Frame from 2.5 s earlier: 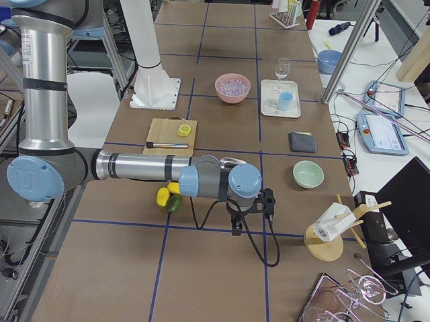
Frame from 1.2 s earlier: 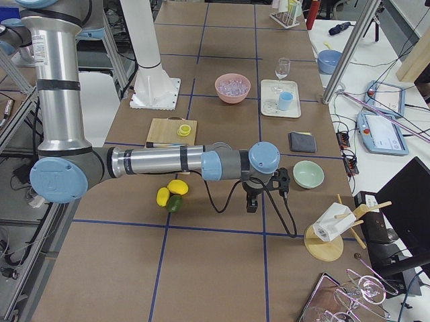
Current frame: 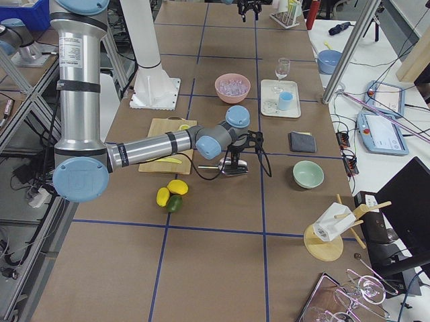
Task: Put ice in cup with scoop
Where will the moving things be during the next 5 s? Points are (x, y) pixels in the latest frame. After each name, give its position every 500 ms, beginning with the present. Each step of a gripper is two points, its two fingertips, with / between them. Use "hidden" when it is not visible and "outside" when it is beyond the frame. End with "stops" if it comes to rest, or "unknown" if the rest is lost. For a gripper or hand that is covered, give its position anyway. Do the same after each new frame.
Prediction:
metal scoop: (228, 166) (228, 166) (228, 166) (228, 166) (233, 157) (238, 148) (243, 138) (250, 127) (258, 115) (260, 108) (256, 106)
robot's left gripper: (256, 21)/(244, 23) (255, 23)/(243, 25) (255, 24)/(243, 25) (255, 25)/(243, 26) (256, 25)/(243, 26) (256, 25)/(244, 26) (256, 27)/(243, 28) (251, 34)/(238, 34) (251, 34)/(238, 34) stops
robot's right gripper: (236, 149)/(235, 167) (218, 154)/(217, 170) (211, 157)/(210, 173) (209, 160)/(209, 174) (208, 165)/(208, 175) (210, 165)/(210, 169) (221, 143)/(222, 147) (229, 130)/(231, 134) (237, 123)/(240, 126) (243, 120)/(246, 123) (244, 121)/(247, 123)

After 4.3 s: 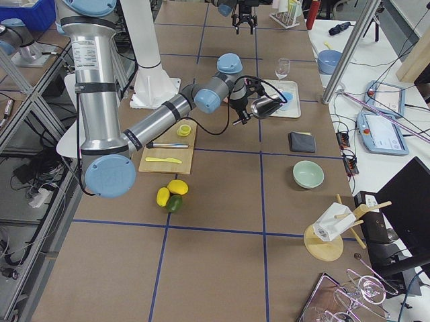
metal scoop: (262, 109) (258, 107) (253, 104) (244, 99) (234, 94) (229, 89) (227, 84) (230, 83) (232, 83) stops
robot's left gripper: (251, 35)/(238, 35) (251, 36)/(238, 36) (250, 43)/(236, 43) (245, 54)/(231, 54) (241, 62)/(227, 63) (236, 70)/(222, 71) (232, 76)/(218, 77) (232, 78)/(218, 80) (234, 78)/(220, 79) (238, 77)/(224, 79) (239, 77)/(225, 78)
robot's right gripper: (242, 120)/(245, 123) (244, 122)/(247, 124) (240, 121)/(244, 122) (232, 106)/(236, 107) (226, 106)/(230, 106) (225, 103)/(229, 103) (224, 96)/(228, 96) (228, 92)/(233, 91) (231, 89)/(236, 88) stops

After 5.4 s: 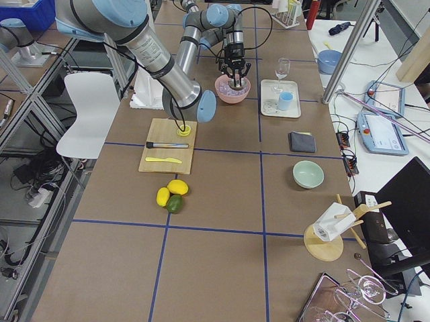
metal scoop: (236, 83) (236, 85) (235, 86) (235, 87) (234, 88) (232, 89) stops
robot's right gripper: (235, 87)/(240, 87) (236, 90)/(240, 90) (236, 89)/(240, 88) (235, 90)/(239, 89) (232, 91)/(236, 90) (233, 93)/(237, 93) (234, 96)/(238, 96) (233, 98)/(237, 98) (233, 99)/(237, 98) (232, 102)/(236, 102) (233, 107)/(236, 106)

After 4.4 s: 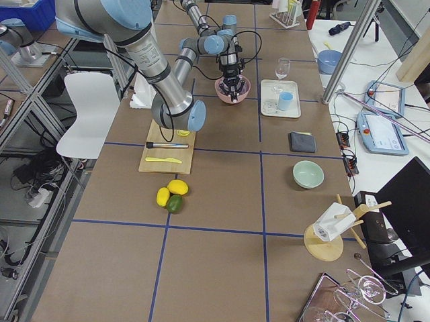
metal scoop: (232, 91) (233, 92) (233, 91) (233, 89) (238, 87) (243, 85) (255, 85) (264, 87) (270, 90) (271, 92) (272, 93)
robot's left gripper: (239, 77)/(225, 78) (240, 76)/(226, 77) (241, 75)/(227, 77) (242, 75)/(228, 76) (242, 74)/(228, 76) (245, 67)/(231, 68) (258, 47)/(245, 50) (270, 26)/(259, 32) (273, 17)/(264, 24) (268, 9)/(260, 16) (267, 6)/(260, 13)
robot's right gripper: (233, 102)/(236, 101) (233, 106)/(236, 106) (232, 107)/(236, 107) (232, 104)/(236, 104) (234, 100)/(237, 101) (237, 99)/(241, 100) (246, 101)/(250, 102) (251, 103)/(254, 105) (254, 105)/(257, 106) (252, 104)/(255, 106) (258, 104)/(261, 106)

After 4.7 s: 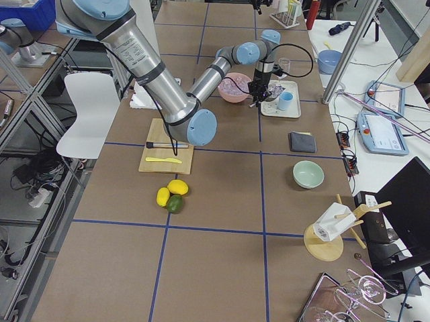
metal scoop: (271, 93) (273, 94) (275, 95) (276, 95) (275, 95) (274, 94) (273, 94) (273, 93) (273, 93) (275, 95) (277, 100)
robot's right gripper: (254, 104)/(257, 106) (261, 104)/(264, 106) (259, 103)/(262, 105) (260, 99)/(262, 100) (259, 96)/(262, 98) (258, 96)/(262, 97) (260, 96)/(264, 98) (261, 97)/(264, 98) (261, 95)/(265, 96) (261, 96)/(265, 97) (263, 103)/(266, 104)

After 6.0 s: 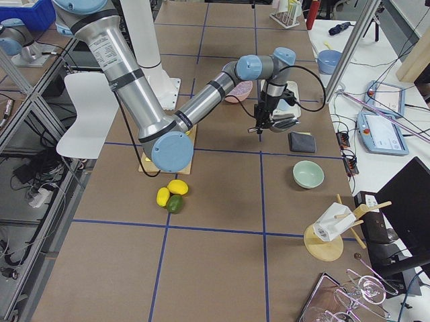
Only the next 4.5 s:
metal scoop: (279, 124) (262, 137) (245, 150) (231, 161) (230, 164) (229, 166) (229, 166) (229, 166) hidden hidden
robot's left gripper: (257, 1)/(253, 8) (256, 1)/(252, 8) (256, 1)/(252, 8) (257, 1)/(253, 8) (257, 1)/(253, 8) (258, 1)/(253, 8) (258, 0)/(254, 7) outside/(253, 6) outside/(251, 5) outside
robot's right gripper: (256, 131)/(258, 134) (230, 143)/(231, 147) (217, 154)/(217, 157) (208, 164)/(208, 167) (206, 167)/(206, 170) (207, 166)/(208, 173) (212, 158)/(214, 173) (230, 156)/(230, 173) (242, 175)/(244, 194) (240, 188)/(243, 210)

